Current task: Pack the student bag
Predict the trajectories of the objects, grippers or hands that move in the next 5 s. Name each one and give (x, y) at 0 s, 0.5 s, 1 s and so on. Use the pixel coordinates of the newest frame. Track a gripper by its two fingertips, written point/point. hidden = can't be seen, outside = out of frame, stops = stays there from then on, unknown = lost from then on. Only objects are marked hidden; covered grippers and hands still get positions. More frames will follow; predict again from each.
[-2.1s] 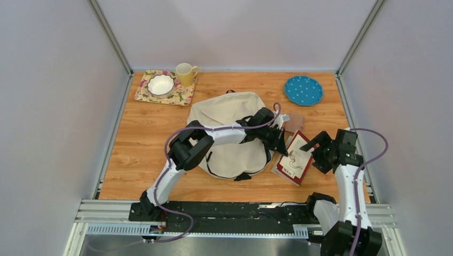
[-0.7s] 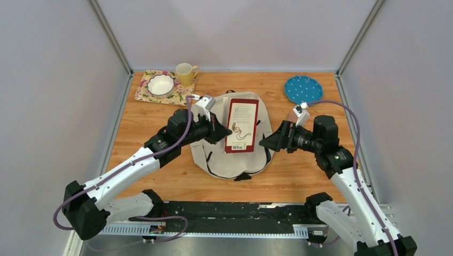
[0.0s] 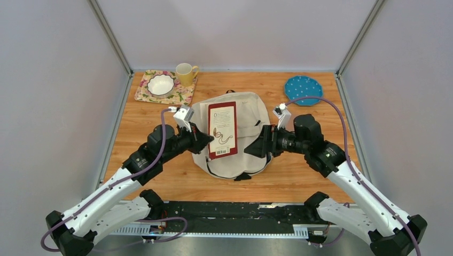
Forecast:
red and cream book: (222, 130) (235, 146) (237, 153) (240, 160) (239, 167) (236, 169) (229, 159) (225, 150) (228, 148) (227, 148) (231, 149)
robot's left gripper: (212, 136)/(212, 136) (223, 150)/(223, 150) (225, 158)/(225, 158) (222, 149)/(228, 154) (231, 145)/(233, 152) (232, 153)/(232, 154) (221, 144)/(222, 145) (213, 141)/(214, 141) (215, 137)/(215, 138) (215, 137)/(215, 137) (218, 138)/(222, 140)
robot's right gripper: (245, 150)/(257, 147) (241, 146)/(253, 145) (243, 145)/(243, 145) (246, 150)/(246, 150) (242, 159)/(243, 158) (240, 158)/(241, 157) (246, 151)/(255, 149) (246, 159)/(253, 163) (241, 154)/(247, 158) (240, 153)/(240, 153) (243, 153)/(243, 154)

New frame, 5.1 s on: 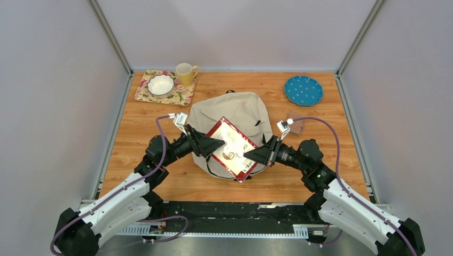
red and cream book: (232, 149) (231, 152) (231, 154) (232, 150) (249, 144) (285, 136) (299, 139) (299, 140) (299, 141) (299, 144) (295, 150)
robot's left gripper: (218, 137)/(224, 140) (222, 144)/(225, 146) (219, 142)/(221, 144) (219, 139)/(220, 140) (213, 135)/(220, 136) (218, 157)/(229, 168) (233, 163)/(241, 178) (240, 163)/(248, 176) (239, 161)/(244, 170) (242, 165)/(242, 165) (238, 134)/(238, 134)
robot's right gripper: (244, 154)/(245, 155) (244, 158)/(245, 158) (246, 158)/(252, 160) (243, 156)/(248, 158) (253, 155)/(254, 155) (294, 150)/(295, 151) (302, 155)/(304, 156) (301, 156)/(303, 157) (301, 156)/(302, 157) (302, 157)/(303, 158) (300, 164)/(301, 165)

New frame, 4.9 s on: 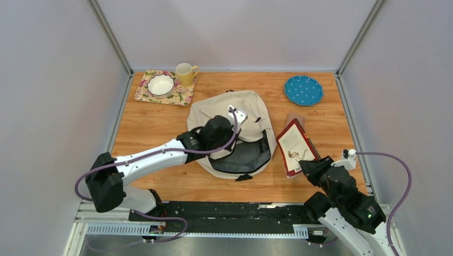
red and cream book: (297, 148) (281, 164) (262, 156) (244, 147) (240, 134) (238, 131) (236, 130) hidden hidden hidden hidden
robot's left gripper: (237, 138)/(237, 138) (244, 132)/(244, 132) (246, 132)/(246, 132) (245, 132)/(245, 132) (245, 133)/(245, 133) (244, 132)/(244, 132) (243, 133)/(243, 133) (242, 134)/(242, 134) (240, 137)/(240, 137) stops
robot's right gripper: (301, 162)/(302, 163) (289, 177)/(290, 178) (260, 169)/(260, 170) (253, 157)/(253, 159) (246, 142)/(246, 144) (240, 141)/(243, 149) (244, 146)/(244, 148) (232, 135)/(233, 135) (236, 134)/(239, 141) (261, 156)/(265, 162) (262, 164)/(269, 168)

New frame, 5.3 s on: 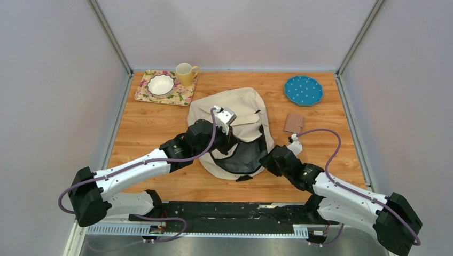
robot's left gripper: (240, 140)/(240, 140) (240, 142)/(240, 142) (242, 159)/(242, 159) (238, 170)/(243, 178) (221, 151)/(232, 161) (194, 150)/(210, 155) (196, 156)/(210, 158) (191, 151)/(206, 150) (195, 153)/(206, 151) (202, 157)/(204, 157) (204, 156)/(205, 156)
robot's right gripper: (261, 160)/(266, 163) (262, 160)/(262, 160) (267, 164)/(267, 164) (266, 164)/(270, 168) (266, 160)/(269, 161) (249, 159)/(249, 159) (251, 155)/(253, 155) (246, 158)/(250, 159) (242, 166)/(248, 167) (239, 169)/(244, 170) (242, 159)/(246, 159)

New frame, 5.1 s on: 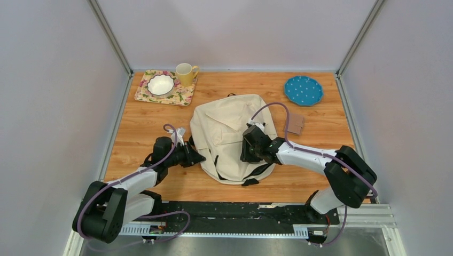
robot's left gripper: (205, 158)/(205, 158) (205, 162)/(205, 162) (206, 162)/(206, 162) (209, 166)/(209, 166) stops
robot's right gripper: (242, 157)/(246, 157) (244, 155)/(250, 154) (255, 170)/(257, 170) (248, 159)/(254, 159) (255, 173)/(261, 174) (274, 176)/(278, 178) (267, 172)/(270, 173) (268, 174)/(271, 175) (267, 176)/(271, 177) (262, 177)/(267, 180) (258, 175)/(263, 179)

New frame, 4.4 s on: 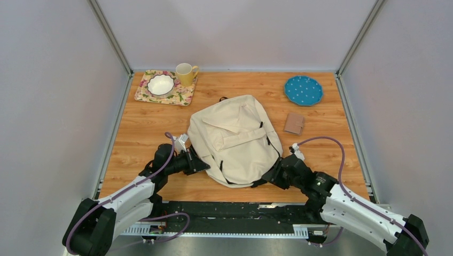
robot's right gripper: (263, 177)/(268, 180) (258, 175)/(263, 178) (256, 175)/(262, 179) (256, 174)/(256, 174) (256, 171)/(256, 171) (259, 171)/(266, 176) (259, 162)/(266, 165) (227, 163)/(235, 165) (221, 162)/(228, 164) (224, 164)/(224, 164) (230, 166)/(230, 166)

